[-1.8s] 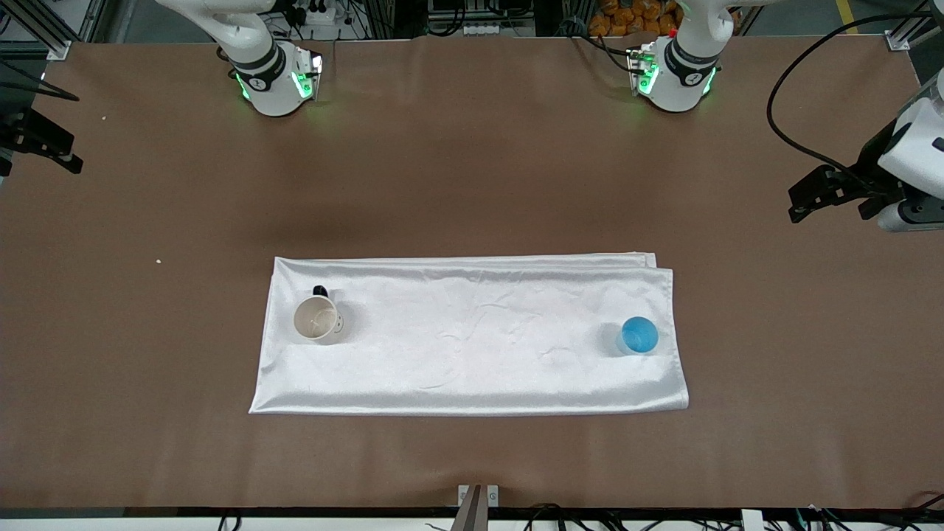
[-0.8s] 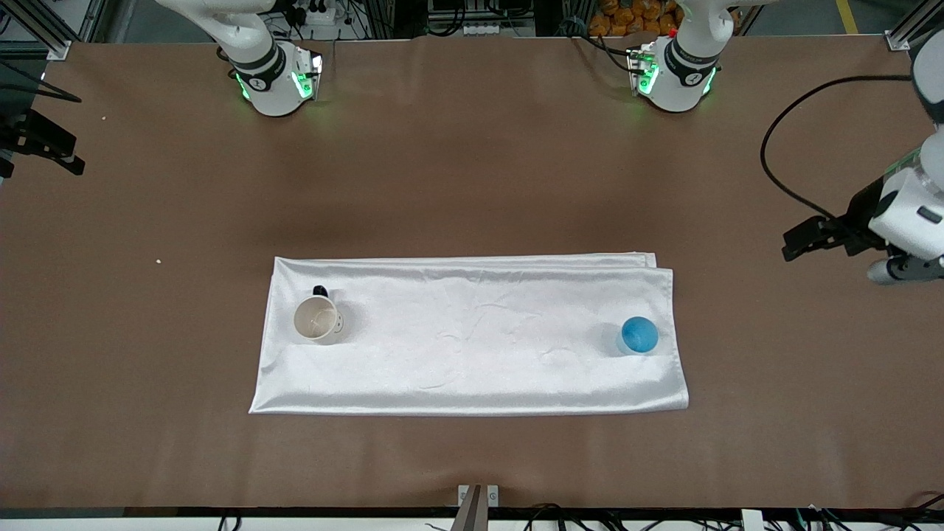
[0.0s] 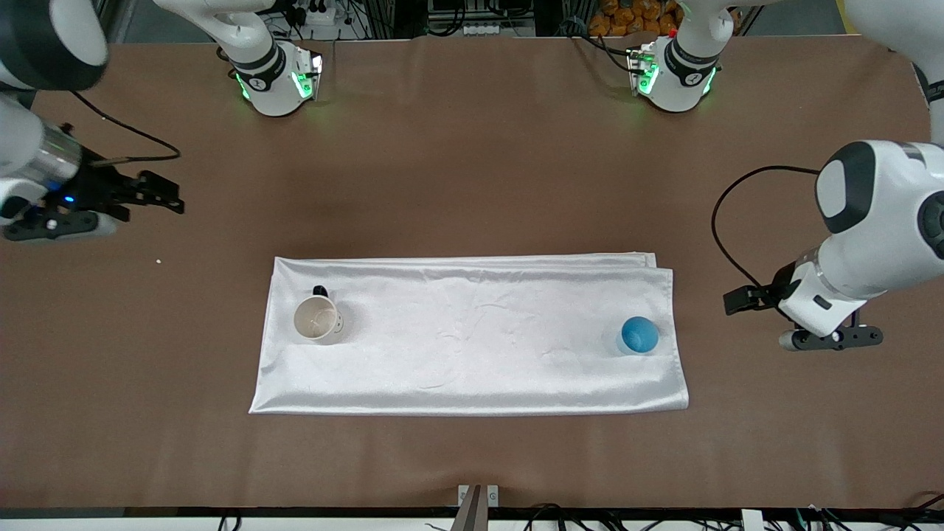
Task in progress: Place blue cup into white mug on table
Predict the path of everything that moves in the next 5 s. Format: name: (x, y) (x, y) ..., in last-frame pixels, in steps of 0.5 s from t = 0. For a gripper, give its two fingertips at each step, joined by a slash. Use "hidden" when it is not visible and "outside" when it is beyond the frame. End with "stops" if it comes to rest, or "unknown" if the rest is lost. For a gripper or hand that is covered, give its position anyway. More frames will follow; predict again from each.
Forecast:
white mug with black handle: (319, 319) (319, 319) (319, 319) (319, 319) (318, 320) (318, 327) (335, 324) (371, 304) (429, 259) (472, 214) (473, 198)
blue cup: (637, 336) (637, 336) (637, 336) (637, 336) (637, 336) (640, 337) (649, 341) (661, 336) (665, 313) (638, 283) (577, 258)
left gripper: (181, 212)/(183, 202) (270, 236)/(271, 227) (314, 263)/(318, 254) (327, 286)/(332, 275) (329, 302)/(335, 290) (327, 312)/(331, 301) (341, 307)/(345, 296) (377, 286)/(379, 276) (432, 242)/(434, 232) (474, 196)/(475, 187) (474, 179)/(475, 171)
right gripper: (727, 314)/(724, 302) (686, 332)/(683, 322) (656, 338)/(653, 328) (640, 343)/(637, 331) (640, 342)/(638, 329) (644, 339)/(642, 329) (653, 340)/(652, 333) (665, 333)/(663, 326) (668, 309)/(667, 301) (641, 279)/(640, 271) (577, 253)/(577, 246)

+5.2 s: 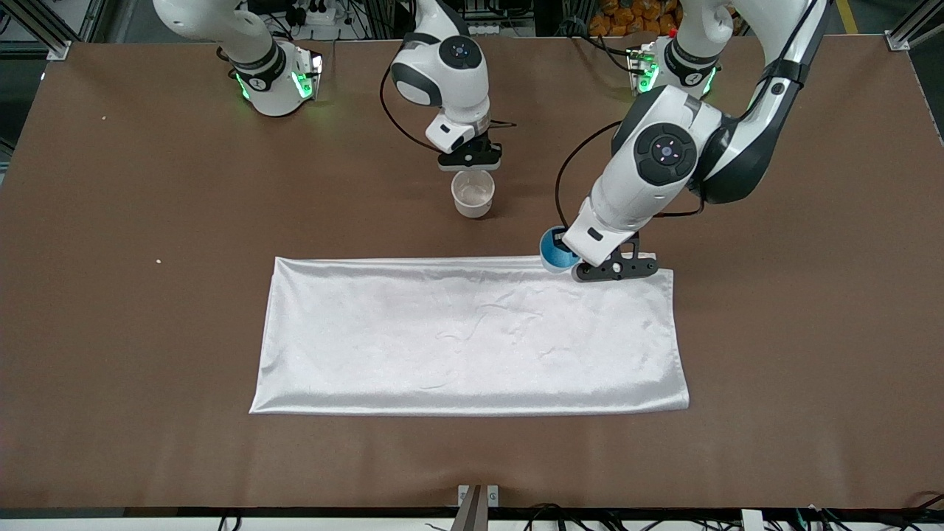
blue cup: (559, 251) (550, 251) (549, 251) (540, 247) (515, 232) (479, 209) (463, 188) (470, 189) stops
left gripper: (475, 174)/(475, 165) (475, 173)/(476, 161) (473, 165)/(476, 154) (443, 184)/(447, 174) (372, 232)/(376, 221) (291, 258)/(294, 245) (226, 252)/(227, 239) (179, 227)/(179, 214) (150, 218)/(150, 205) (131, 208)/(133, 196) (118, 204)/(121, 190)
right gripper: (559, 246)/(559, 239) (549, 246)/(549, 239) (548, 246)/(548, 239) (539, 242)/(539, 235) (515, 227)/(515, 220) (481, 205)/(483, 198) (466, 184)/(471, 177) (473, 185)/(478, 177) (468, 190)/(474, 179) (447, 204)/(443, 192) (521, 236)/(509, 223)

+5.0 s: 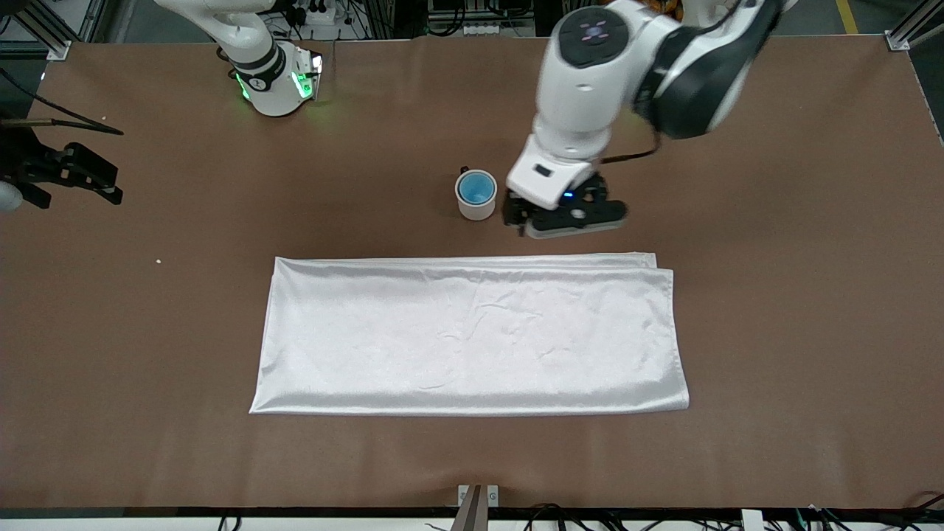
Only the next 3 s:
right gripper: (521, 236)/(509, 223) (630, 267)/(619, 252) (725, 271)/(719, 256) (787, 260)/(785, 248) (799, 250)/(796, 237) (791, 249)/(787, 237) (788, 246)/(783, 235)

